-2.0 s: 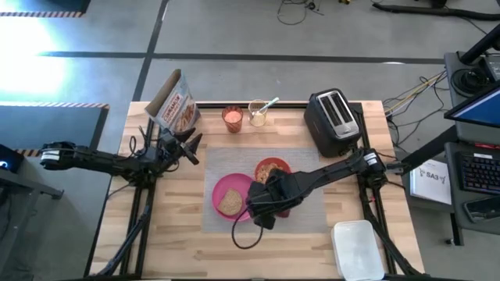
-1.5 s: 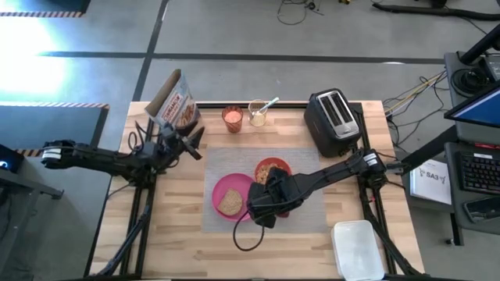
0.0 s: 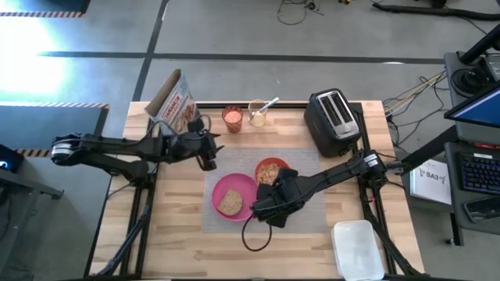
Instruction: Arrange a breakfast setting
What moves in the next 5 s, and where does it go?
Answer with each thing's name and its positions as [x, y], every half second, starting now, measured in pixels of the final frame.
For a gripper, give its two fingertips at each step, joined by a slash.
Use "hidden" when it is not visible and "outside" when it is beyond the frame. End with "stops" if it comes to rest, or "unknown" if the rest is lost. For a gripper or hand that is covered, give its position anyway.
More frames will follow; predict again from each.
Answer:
red cup with drink: [233, 119] [233, 119] [233, 119] [232, 119] [226, 134] [225, 145] [232, 154] [235, 157] stops
robot's left gripper: [220, 136]/[223, 145] [223, 122]/[225, 131] [235, 121]/[236, 129] [235, 127]/[235, 128] [229, 140]/[229, 140] [225, 158]/[225, 158] [234, 163]/[234, 164] [235, 164]/[234, 166] [239, 157]/[238, 164] [239, 156]/[237, 164] [225, 163]/[225, 173]
robot's right gripper: [275, 204]/[280, 187] [273, 201]/[277, 183] [271, 197]/[275, 180] [272, 197]/[275, 180] [272, 197]/[275, 180] [272, 197]/[275, 180] [271, 198]/[275, 180] [270, 198]/[274, 180] [270, 198]/[274, 180] [271, 188]/[276, 171] [271, 167]/[277, 150]

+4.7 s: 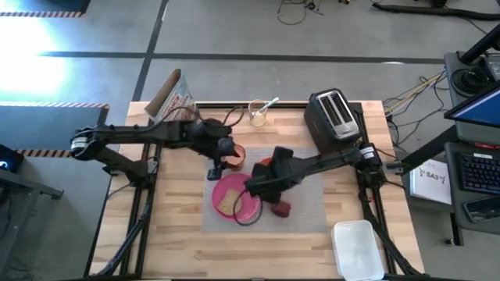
spoon with light blue handle: [264, 108] [264, 108] [264, 108] [264, 108] [264, 108] [264, 108] hidden hidden hidden hidden [247, 111]
clear yellowish cup: [258, 113] [258, 113] [258, 113] [258, 113] [258, 113] [258, 113] hidden hidden hidden hidden [239, 120]
robot's left gripper: [239, 158]/[238, 167] [224, 170]/[223, 180] [217, 152]/[220, 162] [214, 145]/[217, 156] [213, 144]/[216, 154] [210, 144]/[214, 154] stops
robot's right gripper: [271, 180]/[276, 164] [269, 157]/[276, 142] [240, 162]/[244, 146] [233, 175]/[241, 162] [272, 134]/[267, 118] [278, 112]/[270, 99] [277, 105]/[271, 92] [277, 99]/[275, 91] [276, 97]/[275, 96] [271, 106]/[271, 105] [270, 101]/[269, 100]

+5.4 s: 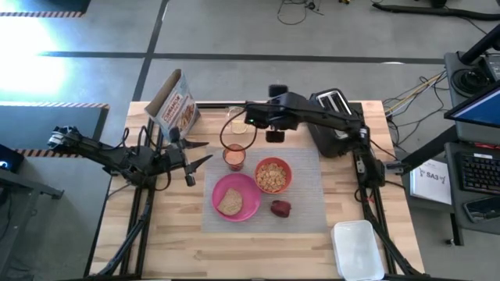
spoon with light blue handle: [249, 110] [260, 127] [273, 145] [297, 170] [298, 177] [306, 178] [302, 182] [298, 186] [298, 188] stops
robot's right gripper: [274, 111]/[274, 110] [276, 141]/[276, 140] [289, 172]/[290, 172] [305, 196]/[307, 195] [305, 200]/[306, 200] [310, 200]/[311, 200] [302, 205]/[302, 205] [300, 204]/[302, 204] [301, 209]/[304, 208] [301, 213]/[307, 212] [294, 202]/[296, 194]

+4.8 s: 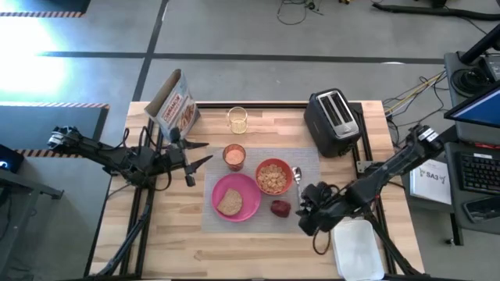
robot's left gripper: [209, 144]/[213, 154] [209, 144]/[213, 154] [209, 144]/[213, 154] [209, 144]/[213, 154] [209, 144]/[212, 154] [210, 144]/[213, 154] [214, 150]/[216, 160] [198, 147]/[201, 156] [189, 146]/[191, 154] stops
robot's right gripper: [296, 213]/[300, 207] [300, 187]/[302, 180] [308, 172]/[309, 166] [312, 164]/[313, 159] [312, 156]/[314, 152] stops

